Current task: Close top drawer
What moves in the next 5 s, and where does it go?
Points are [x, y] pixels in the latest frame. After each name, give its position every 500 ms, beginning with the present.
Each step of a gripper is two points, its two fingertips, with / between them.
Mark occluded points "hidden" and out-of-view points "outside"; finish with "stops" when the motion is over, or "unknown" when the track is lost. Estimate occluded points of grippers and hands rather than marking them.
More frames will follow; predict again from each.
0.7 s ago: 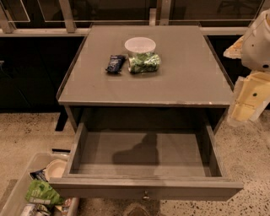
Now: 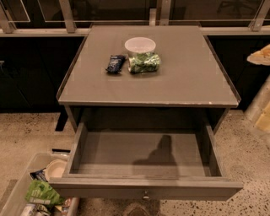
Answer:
gray wooden drawer with metal knob: [145, 157] [145, 157] [145, 157] [145, 157] [145, 157] [145, 157] [145, 157] [145, 157] [145, 157] [146, 155] [143, 151]
robot gripper with yellow fingers: [248, 59]/[257, 131] outside [256, 126]/[268, 196] [238, 161]/[249, 211] [232, 192]/[241, 214] [233, 211]/[240, 214] outside [229, 205]/[236, 214] [231, 201]/[238, 214] [234, 195]/[240, 214] [224, 189]/[230, 214]

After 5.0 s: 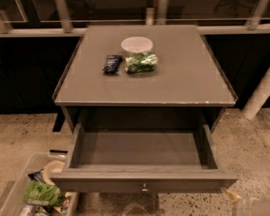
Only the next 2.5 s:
gray wooden drawer with metal knob: [143, 151] [143, 148] [144, 143] [144, 136] [145, 130] [145, 130]
robot gripper with yellow fingers: [224, 189]/[230, 214] [211, 185]/[218, 214] [203, 179]/[211, 214] [198, 172]/[205, 214] [193, 165]/[200, 214] [192, 163]/[201, 210]

